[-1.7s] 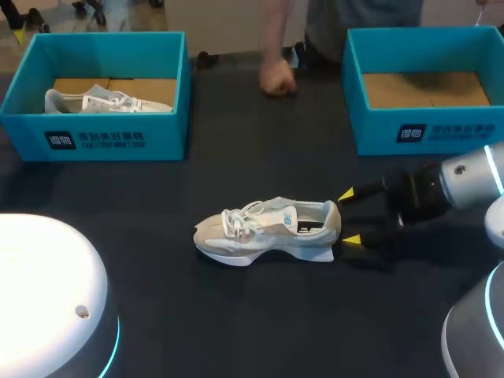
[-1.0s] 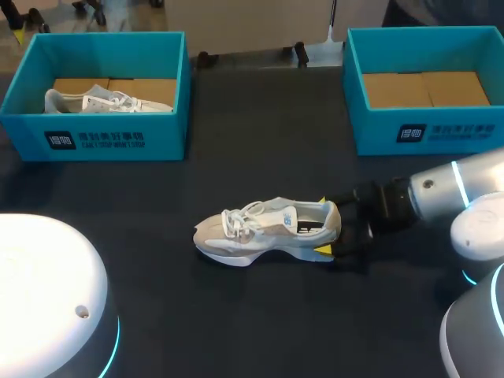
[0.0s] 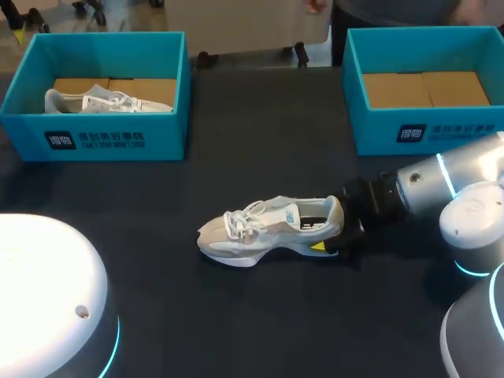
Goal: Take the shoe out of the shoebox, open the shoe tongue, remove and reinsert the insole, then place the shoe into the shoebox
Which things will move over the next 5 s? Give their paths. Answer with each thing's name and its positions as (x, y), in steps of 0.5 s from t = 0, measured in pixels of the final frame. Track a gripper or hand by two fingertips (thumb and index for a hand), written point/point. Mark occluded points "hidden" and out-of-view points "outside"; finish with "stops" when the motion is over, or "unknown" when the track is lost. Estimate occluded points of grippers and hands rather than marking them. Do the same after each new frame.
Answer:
hand on the left: (324, 6)/(317, 12) outside outside (277, 54)/(283, 61) outside outside outside outside outside outside outside
hand on the right: (457, 24)/(466, 31) (345, 53)/(356, 61) (255, 76)/(267, 83) (185, 53)/(195, 58) (80, 17)/(88, 25) outside outside outside outside outside outside
robot's left gripper: (18, 41)/outside (18, 41)/outside (18, 41)/outside (31, 46)/outside (28, 50)/outside (27, 56)/(8, 84) (31, 65)/(37, 94) (53, 79)/(84, 100) (43, 85)/(88, 91) (42, 93)/(90, 95) (87, 110)/(137, 107)

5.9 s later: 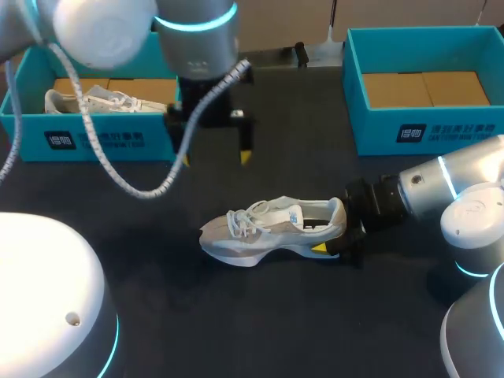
hand on the left: outside outside (323, 31)/(317, 41) outside outside outside (442, 8)/(435, 11) (428, 7)/(422, 11) (387, 5)/(383, 9) outside outside
hand on the right: outside outside outside outside (466, 19)/(474, 25) outside outside outside outside (398, 13)/(410, 19) outside
robot's left gripper: (191, 161)/(240, 159) (203, 170)/(251, 167) (222, 188)/(269, 191) (248, 202)/(293, 208) (264, 201)/(307, 208) (272, 209)/(313, 217) (261, 214)/(301, 221) (248, 217)/(288, 223) (264, 215)/(280, 217) (263, 206)/(265, 206) (223, 217)/(225, 217)

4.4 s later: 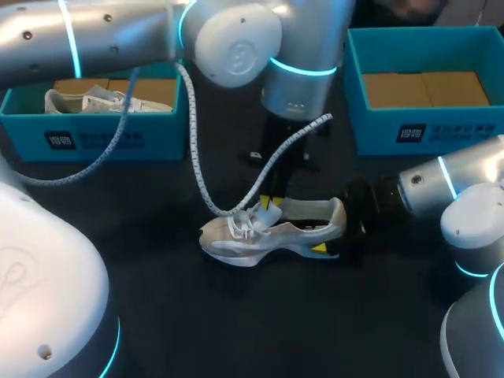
robot's left gripper: (267, 206)/(269, 207) (229, 212)/(231, 212) (209, 235)/(211, 235) (182, 239)/(213, 240) (184, 211)/(227, 223) (208, 171)/(242, 199) (252, 167)/(263, 190) (274, 178)/(274, 178) (270, 178)/(269, 179) (279, 191)/(279, 192) (288, 192)/(288, 192)

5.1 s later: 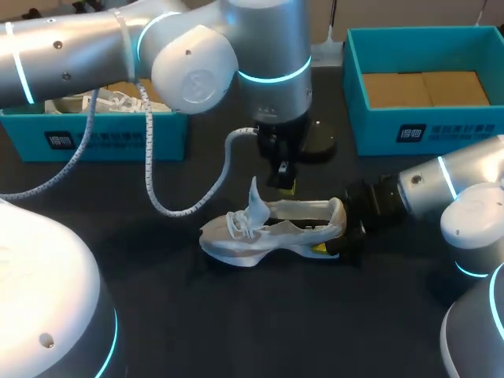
hand on the left: outside outside outside outside (34, 35)/(27, 45) outside (280, 33)/(275, 46) outside (276, 22)/(268, 29) (340, 8)/(334, 12) outside
robot's left gripper: (288, 192)/(288, 193) (296, 209)/(296, 210) (300, 225)/(299, 225) (301, 234)/(301, 235) (295, 229)/(293, 239) (293, 235)/(293, 236) (287, 225)/(287, 226) (286, 218)/(286, 219) (299, 229)/(297, 236) (300, 227)/(296, 244) (299, 225)/(295, 241)

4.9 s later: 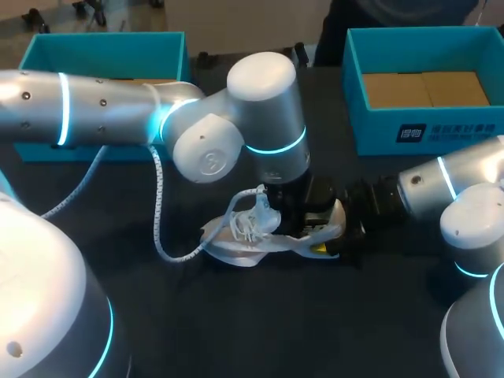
blue and black insole: (276, 232) (276, 232) (278, 225) (280, 219) (284, 216) (289, 215) (288, 215) (289, 213) (294, 209) (306, 192) (332, 152)
hand on the right: outside (391, 20)/(400, 28) (276, 57)/(289, 79) (269, 73)/(284, 93) outside outside outside outside outside outside outside
robot's left gripper: (300, 224)/(295, 245) (298, 227)/(297, 229) (294, 213)/(294, 215) (290, 202)/(290, 203) (293, 201)/(293, 202) (309, 198)/(308, 203) (302, 186)/(294, 214) (304, 191)/(298, 209) (306, 199)/(303, 209) (313, 190)/(313, 192) (350, 141)/(350, 144)

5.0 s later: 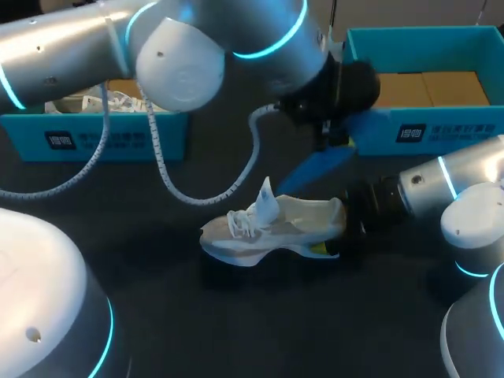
blue and black insole: (332, 152) (329, 122) (321, 120) (325, 107) (328, 93) (329, 84) (325, 97) (319, 118) stops
hand on the left: outside outside outside outside outside (176, 26)/(168, 34) (246, 51)/(240, 60) (277, 48)/(271, 57) outside outside outside
robot's left gripper: (350, 141)/(350, 144) (343, 108)/(343, 111) (332, 108)/(332, 110) (336, 111)/(337, 113) (335, 68)/(335, 69) (335, 53)/(335, 54) (339, 52)/(340, 52) (329, 70)/(329, 69) (329, 75)/(329, 74) stops

